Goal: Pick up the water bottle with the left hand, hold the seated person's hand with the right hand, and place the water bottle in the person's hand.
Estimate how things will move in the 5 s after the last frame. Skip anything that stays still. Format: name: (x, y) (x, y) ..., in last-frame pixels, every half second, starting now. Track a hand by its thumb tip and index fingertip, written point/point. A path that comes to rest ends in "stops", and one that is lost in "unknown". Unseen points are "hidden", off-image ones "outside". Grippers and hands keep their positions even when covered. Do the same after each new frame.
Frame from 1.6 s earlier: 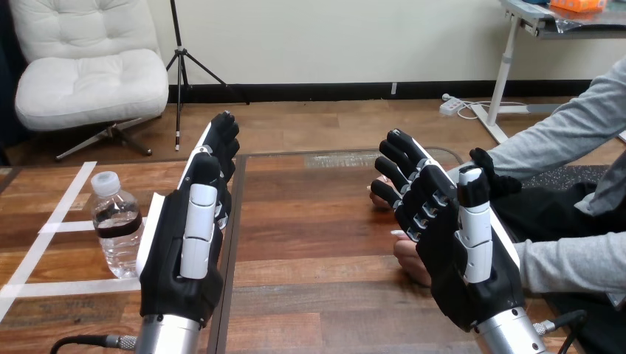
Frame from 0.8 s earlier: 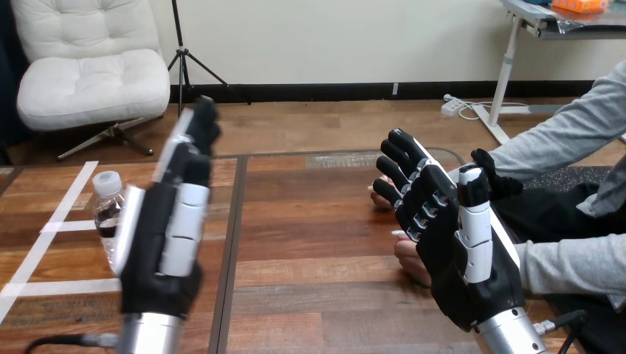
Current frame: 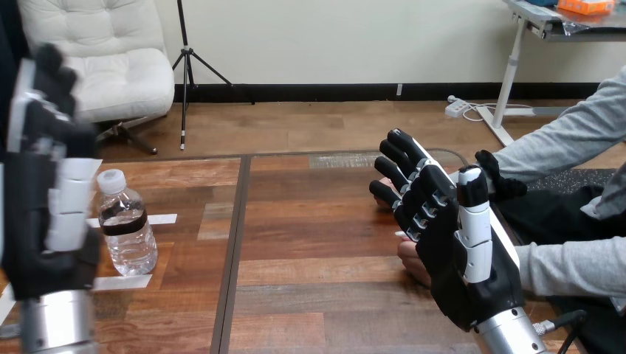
left robot hand: (82, 127)/(47, 46) outside outside outside (0, 117)/(0, 88) (22, 124)/(0, 83) (51, 117)/(7, 76) (84, 115)/(15, 77) (106, 121)/(22, 87) (121, 129)/(26, 91) (138, 144)/(30, 92)

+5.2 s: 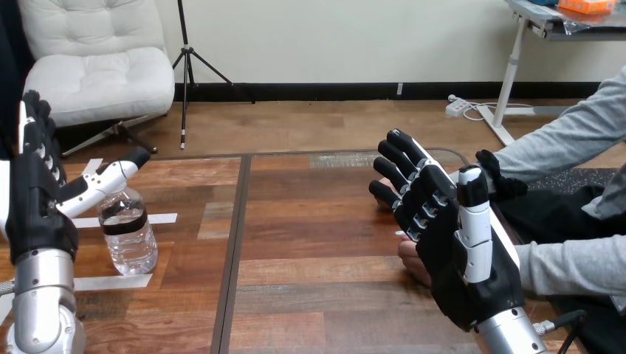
left robot hand: (145, 152)/(31, 93) (150, 160)/(38, 100) (160, 171)/(54, 111) (170, 181)/(70, 122) (178, 193)/(83, 137) (178, 207)/(85, 152) (171, 215)/(75, 163) (162, 214)/(62, 167) (154, 210)/(52, 167) (150, 209)/(47, 169) (154, 210)/(52, 171)

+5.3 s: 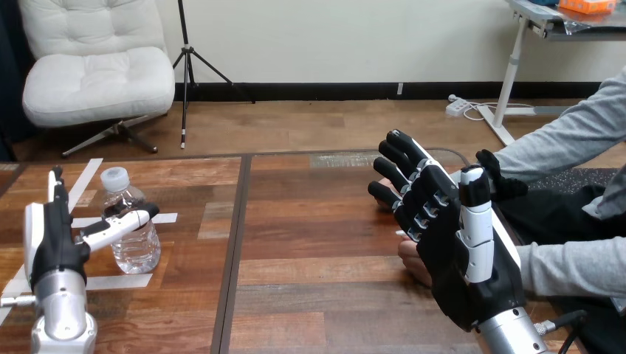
left robot hand: (156, 208)/(57, 168) (161, 201)/(66, 158) (170, 193)/(77, 151) (178, 187)/(87, 148) (182, 187)/(92, 150) (183, 191)/(95, 155) (179, 193)/(92, 155) (175, 194)/(88, 157) (173, 197)/(88, 161) (173, 204)/(91, 171) (167, 207)/(94, 174)

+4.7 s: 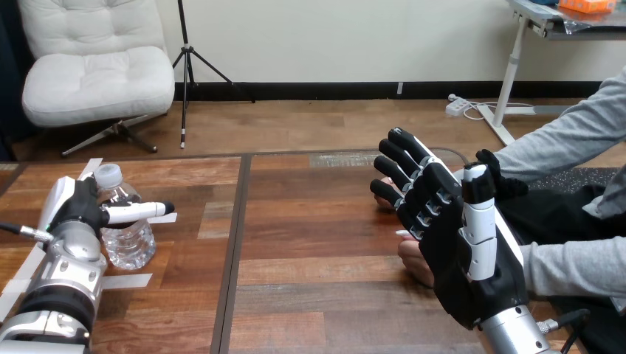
left robot hand: (173, 207)/(92, 176) (162, 206)/(95, 172) (155, 196)/(102, 160) (153, 182)/(119, 163) (152, 181)/(120, 165) (152, 181)/(121, 166) (155, 182)/(122, 166) (159, 185)/(119, 160) (164, 187)/(115, 155) (166, 184)/(111, 151) (167, 179)/(104, 148)

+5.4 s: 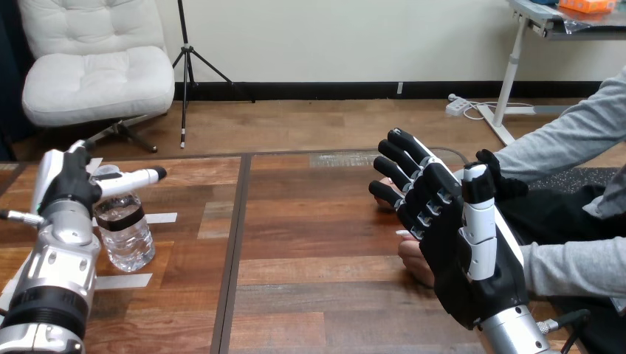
left robot hand: (164, 172)/(89, 144) (154, 175)/(70, 152) (146, 177)/(57, 160) (149, 178)/(62, 164) (150, 172)/(69, 164) (152, 170)/(77, 165) (157, 180)/(84, 174) (161, 187)/(86, 176) (164, 197)/(86, 177) (160, 196)/(80, 179) (154, 196)/(86, 181)

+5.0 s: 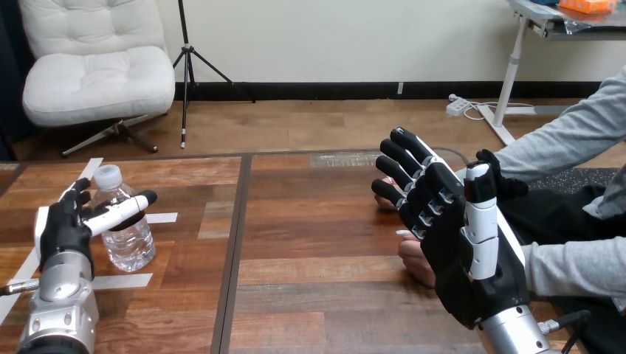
clear plastic water bottle: (123, 220) (121, 219) (118, 219) (119, 221) (121, 222) (121, 223) (117, 222) (113, 217) (113, 213) (114, 203) (116, 198)
left robot hand: (154, 196)/(86, 181) (149, 196)/(97, 187) (144, 195)/(106, 191) (140, 192)/(110, 192) (144, 192)/(113, 191) (147, 194)/(114, 191) (145, 194)/(110, 188) (144, 191)/(106, 182) (147, 188)/(105, 176) (150, 182)/(105, 166) (153, 177)/(107, 157)

